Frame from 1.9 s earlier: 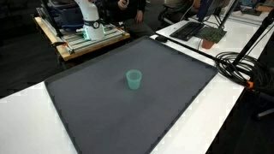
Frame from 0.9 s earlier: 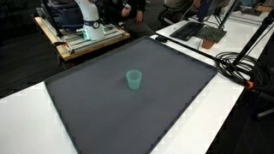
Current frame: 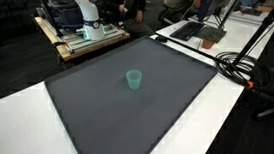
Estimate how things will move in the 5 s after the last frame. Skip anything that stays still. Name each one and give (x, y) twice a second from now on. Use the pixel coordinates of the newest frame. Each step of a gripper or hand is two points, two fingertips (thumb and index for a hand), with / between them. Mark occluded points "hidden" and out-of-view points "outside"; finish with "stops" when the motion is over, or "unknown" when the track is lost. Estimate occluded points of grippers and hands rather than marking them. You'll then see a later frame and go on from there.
hand on the left: (124, 6)/(123, 10) (122, 10)/(122, 15) (120, 3)/(120, 8) (116, 4)/(117, 8) outside (118, 12)/(118, 15) (116, 15)/(116, 19) outside outside outside outside
gripper: (122, 16)/(123, 15) (125, 33)/(120, 26) (121, 39)/(115, 30) (126, 45)/(116, 38) (123, 48)/(111, 43) (132, 48)/(117, 45) (139, 55)/(123, 55) (139, 59)/(124, 60) (140, 62)/(125, 65) (139, 71)/(124, 73) (138, 72)/(123, 74)

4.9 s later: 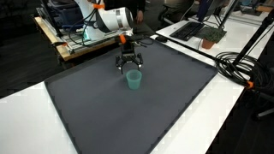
translucent green plastic cup: (134, 80) (134, 80) (134, 80) (134, 80) (134, 80) (134, 80) (135, 75) (135, 71) (135, 68) stops
hand on the left: outside outside outside outside (126, 19)/(127, 23) (126, 15)/(128, 19) (126, 12)/(127, 15) (125, 10)/(127, 13) outside outside outside
gripper: (138, 72)/(123, 74) (139, 75)/(124, 77) (141, 80)/(125, 81) (142, 84)/(126, 85) (139, 86)/(128, 87) (139, 86)/(128, 87) (141, 83)/(130, 83) (141, 78)/(129, 79) (141, 76)/(129, 77) stops

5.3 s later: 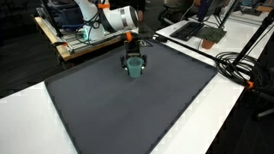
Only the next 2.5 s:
translucent green plastic cup: (135, 67) (135, 67) (135, 69) (135, 72) stops
hand on the left: outside outside outside (126, 13)/(128, 16) (126, 6)/(128, 10) outside
gripper: (141, 74)/(130, 75) (141, 74)/(130, 75) (141, 76)/(129, 77) (141, 80)/(130, 80) (143, 79)/(128, 80) (143, 70)/(130, 72)

